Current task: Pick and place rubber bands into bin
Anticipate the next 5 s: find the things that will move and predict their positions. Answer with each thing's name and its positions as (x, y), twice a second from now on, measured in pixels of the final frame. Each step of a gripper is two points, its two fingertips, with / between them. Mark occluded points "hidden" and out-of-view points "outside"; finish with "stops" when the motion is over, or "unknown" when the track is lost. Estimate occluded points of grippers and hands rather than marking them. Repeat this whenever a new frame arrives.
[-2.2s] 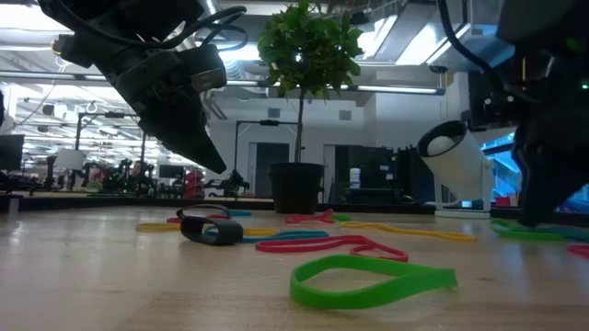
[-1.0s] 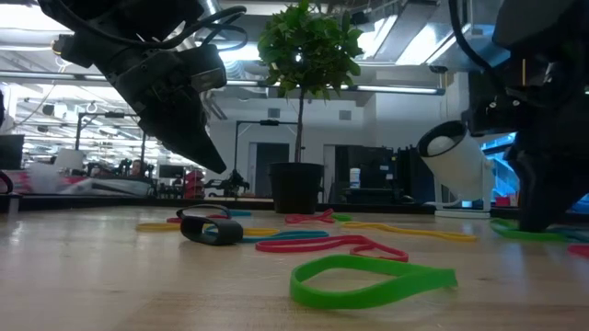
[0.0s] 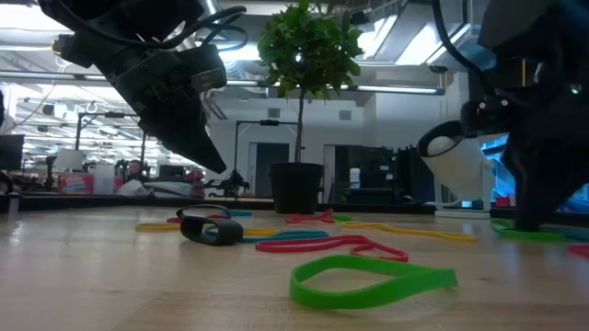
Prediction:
teal rubber band: (563, 234) (565, 234) (545, 211) (513, 180) (480, 151) (448, 123) (410, 122) (371, 132) (351, 109) (344, 116) (346, 131)
robot's left gripper: (223, 170)/(223, 170) (223, 170)/(223, 170) (223, 170)/(223, 170) (223, 170)/(223, 170) (223, 170)/(223, 170) (234, 162)/(234, 162) (260, 129)/(268, 122) (293, 67)/(297, 57) (323, 76)/(329, 68) (328, 79)/(328, 79) (324, 81)/(325, 81)
robot's right gripper: (526, 239)/(523, 237) (537, 249)/(537, 249) (527, 200)/(527, 200) (488, 119)/(488, 119) (486, 71)/(485, 71) (447, 96)/(447, 96) (401, 62)/(401, 62) (358, 59)/(358, 59) (333, 35)/(333, 35) (330, 50)/(330, 52) (336, 69)/(334, 77)

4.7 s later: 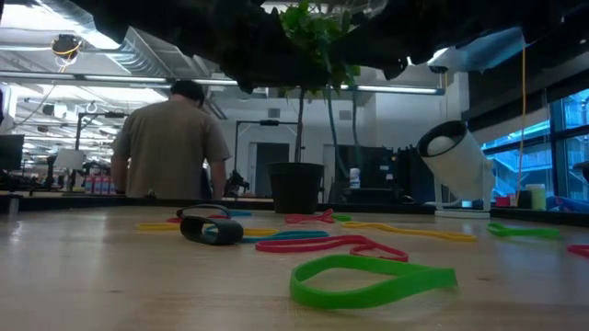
teal rubber band: (344, 128) (348, 134) (351, 139) hidden hidden hidden hidden hidden hidden hidden hidden
robot's left gripper: (328, 79)/(328, 79) (317, 89)/(317, 89) (303, 67)/(303, 67) (222, 31)/(222, 31) outside outside outside outside (17, 52)/(9, 32) (178, 110)/(178, 110) (242, 147)/(242, 147)
robot's right gripper: (331, 56)/(329, 61) (342, 81)/(338, 89) (373, 137)/(367, 142) (381, 155)/(376, 153) (395, 170)/(389, 165) (393, 168)/(387, 164) (392, 168)/(387, 164) (393, 168)/(388, 164) (393, 168)/(388, 164) (388, 163)/(384, 160) (417, 188)/(417, 187)

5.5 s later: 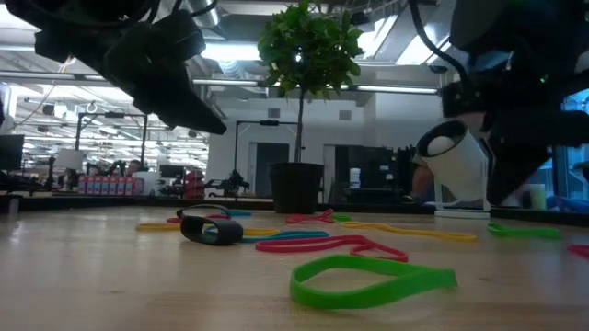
green rubber band: (524, 231) (524, 231) (458, 172) (393, 113) (340, 68) (339, 77) (337, 86) (336, 94) hidden hidden hidden
robot's left gripper: (224, 130)/(224, 130) (218, 134)/(218, 134) (247, 91)/(248, 89) (260, 82)/(264, 64) (312, 70)/(322, 44) (339, 72)/(353, 47) (336, 92)/(342, 84) (338, 92)/(338, 92) (293, 124)/(293, 124) (115, 66)/(115, 66) outside
robot's right gripper: (494, 209)/(492, 205) (498, 243)/(494, 238) (467, 222)/(467, 221) (358, 130)/(358, 130) (329, 57)/(329, 57) (332, 67)/(332, 67) (331, 66)/(331, 66) (338, 83)/(338, 87) (395, 123)/(393, 127) (430, 163)/(430, 164) (430, 153)/(428, 154)

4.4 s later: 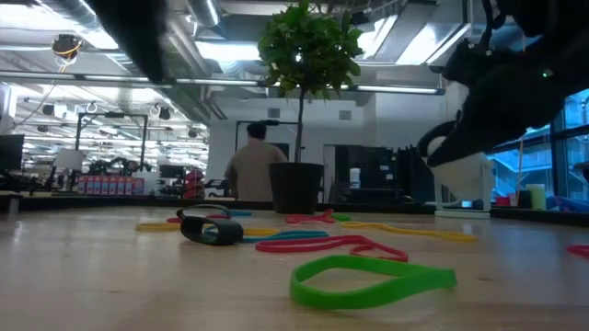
robot's left gripper: (161, 87)/(161, 87) outside outside outside (16, 73)/(19, 69) (188, 103)/(189, 102) (219, 199)/(220, 201) (196, 213)/(196, 213) (134, 108)/(134, 108) outside outside
robot's right gripper: (430, 168)/(429, 169) (430, 153)/(429, 154) stops

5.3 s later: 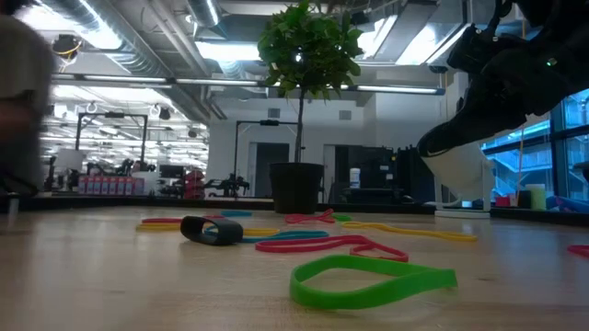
red rubber band: (310, 217) (310, 217) (310, 217) (310, 217) (310, 217) (310, 217) (323, 210) (356, 192) (399, 180) (410, 160) (314, 89)
robot's left gripper: outside outside (115, 78)/(115, 78) (264, 145)/(264, 145) (244, 155)/(244, 155) (235, 157)/(235, 157) (234, 159)/(234, 159) (224, 165)/(224, 165) (238, 147)/(239, 144) (260, 73)/(263, 63) (284, 29)/(291, 14)
robot's right gripper: (429, 153)/(428, 154) (429, 153)/(428, 154) (427, 150)/(426, 151) (403, 118)/(403, 123) (330, 140)/(335, 141) (305, 219)/(307, 214) (312, 229)/(313, 228) (348, 183)/(348, 183) (401, 138)/(401, 138) (397, 109)/(397, 109) outside

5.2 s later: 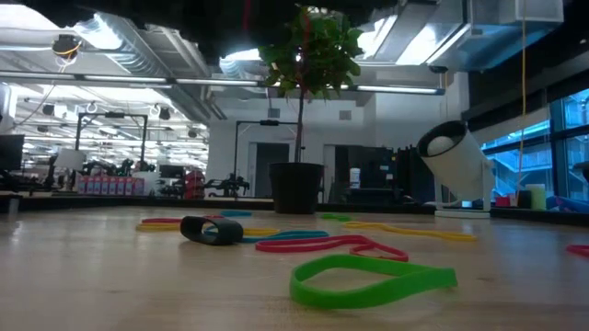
red rubber band: (275, 61) (271, 76) (272, 105) (275, 134) hidden hidden hidden hidden hidden hidden hidden
robot's left gripper: (292, 34)/(297, 17) (298, 41)/(300, 29) (289, 64)/(289, 64) (246, 76)/(246, 76) (69, 5)/(69, 5) outside outside outside (37, 72)/(46, 60) (192, 71)/(205, 67) (228, 80)/(240, 76)
robot's right gripper: outside (275, 7)/(275, 7) (286, 32)/(286, 35) (375, 132)/(374, 132) (412, 128)/(412, 128) (435, 114)/(435, 115) (435, 114)/(435, 115) (435, 113)/(435, 113) (435, 113)/(435, 113) (434, 108)/(434, 108) (435, 113)/(435, 114)

